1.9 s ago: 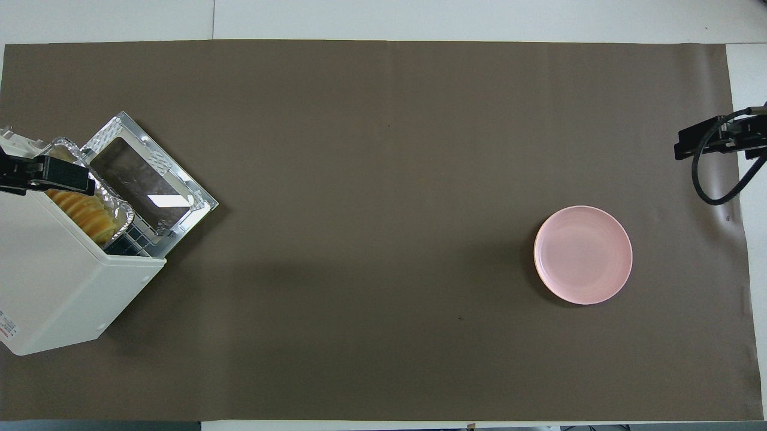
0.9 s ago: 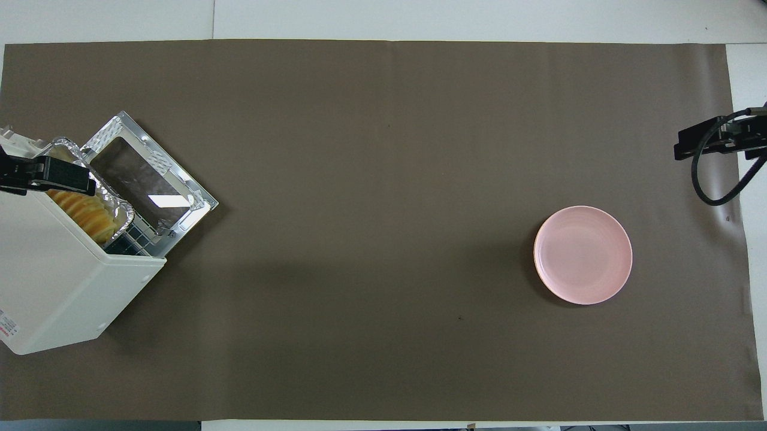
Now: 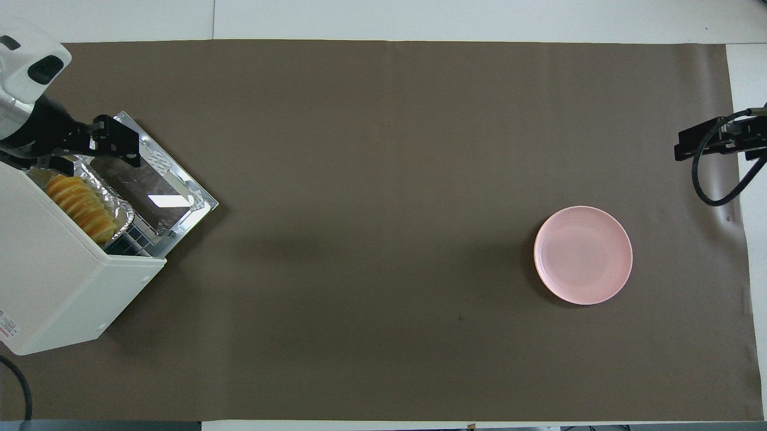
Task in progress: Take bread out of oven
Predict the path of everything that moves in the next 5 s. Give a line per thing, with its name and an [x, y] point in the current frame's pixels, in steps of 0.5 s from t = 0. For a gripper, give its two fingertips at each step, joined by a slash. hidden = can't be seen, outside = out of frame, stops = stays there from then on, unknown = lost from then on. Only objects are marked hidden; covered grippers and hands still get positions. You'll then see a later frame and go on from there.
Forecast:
robot's left gripper: [139, 149]/[77, 161] [158, 127]/[103, 148] [148, 137]/[97, 157] [143, 150]/[95, 170] [140, 154]/[93, 174] [139, 156]/[91, 176] [137, 159]/[90, 180] [139, 167]/[92, 188] [142, 173]/[96, 194] [143, 178]/[101, 198] [127, 186]/[116, 192]

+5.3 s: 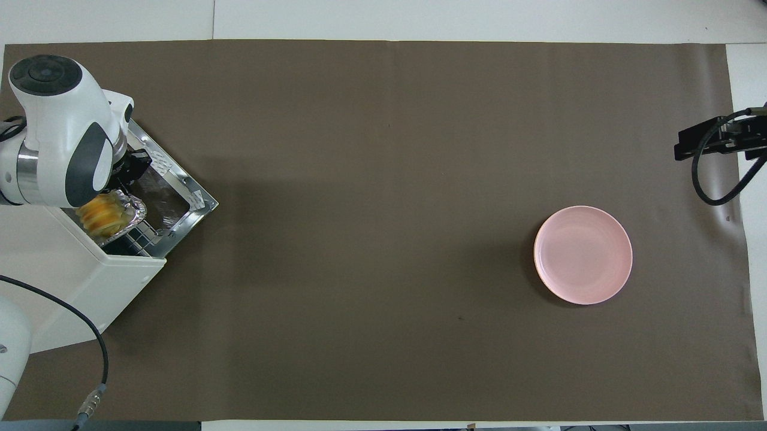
foil tray: [95, 192] [111, 185] [180, 170] [224, 165] [292, 163] [347, 181] [375, 214] [382, 229] stops
golden ridged bread loaf: [93, 201] [110, 191] [181, 173] [226, 169] [293, 166] [349, 185] [376, 217] [382, 231] stops
robot's left gripper: [123, 188]/[122, 188] [145, 169]/[144, 169] [218, 156]/[217, 156] [297, 153]/[296, 153] [347, 159]/[346, 159] [397, 196]/[396, 196] [403, 221]/[402, 221] [412, 231]/[409, 231] [421, 188]/[384, 198] [351, 146]/[301, 162] [185, 140]/[125, 154]
robot's right gripper: [748, 150]/[681, 151] [748, 150]/[681, 151] [748, 150]/[681, 151] [748, 150]/[681, 151] [748, 150]/[681, 151] [746, 163]/[680, 163] [751, 166]/[684, 167] [751, 166]/[685, 167] [750, 166]/[683, 167] [719, 145]/[654, 150] [595, 152]/[538, 162]

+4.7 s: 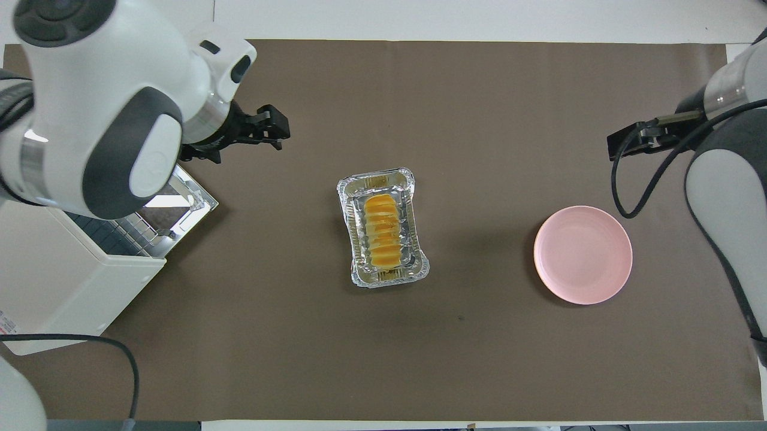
foil tray: [382, 229] [382, 229] [382, 229] [382, 229] [382, 229] [382, 229] [383, 228] [386, 224] [437, 177] [534, 127] [566, 127]
golden ridged bread loaf: [382, 231] [382, 231] [382, 231] [382, 231] [382, 231] [382, 231] [383, 230] [387, 227] [437, 183] [527, 134] [556, 134]
robot's left gripper: [272, 142]/[217, 155] [146, 148]/[83, 164] [95, 174]/[28, 191] [107, 182]/[41, 192] [133, 190]/[67, 195] [116, 189]/[50, 196] [112, 188]/[47, 197] [115, 189]/[50, 197] [116, 189]/[51, 197] [115, 189]/[50, 197] [108, 189]/[42, 197]
robot's right gripper: [666, 145]/[604, 153] [549, 172]/[497, 181] [484, 207]/[437, 213] [462, 222]/[417, 227] [453, 221]/[410, 225] [449, 222]/[411, 225] [435, 226]/[411, 228] [420, 228]/[419, 228] [464, 189]/[463, 189] [570, 131]/[569, 131] [621, 151]/[620, 151]

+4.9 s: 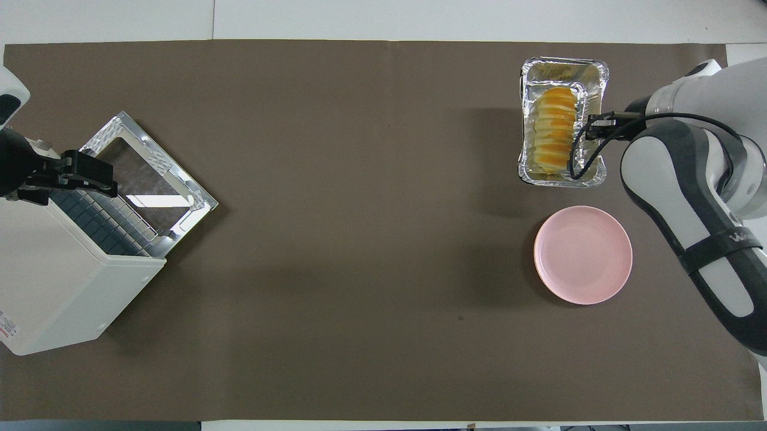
foil tray: [563, 122] [579, 151] [575, 155] stops
golden ridged bread loaf: [554, 129] [570, 158] [568, 163] [567, 164] [567, 164] [567, 164] [566, 164] [577, 157] [589, 204] [589, 258] [580, 266]
robot's right gripper: [620, 149]/[619, 149] [606, 156]/[605, 156] [605, 161]/[601, 162] [612, 147]/[578, 150] [598, 150]/[558, 153] [591, 165]/[553, 167] [577, 169]/[561, 170] [583, 156]/[577, 157] [607, 207]/[600, 208] [593, 268]/[585, 269] [588, 270]/[579, 271]

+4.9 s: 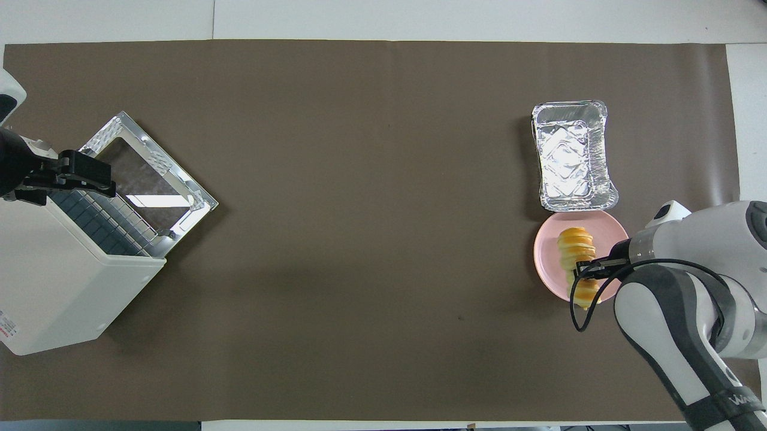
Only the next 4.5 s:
robot's right gripper: [588, 272]/[579, 273] [588, 263]/[577, 264] [592, 263]/[572, 265] [609, 254]/[568, 257] [650, 217]/[602, 222] [715, 208]/[655, 213] [727, 200]/[665, 206] [729, 190]/[668, 194] [744, 187]/[679, 191] [745, 182]/[681, 186]

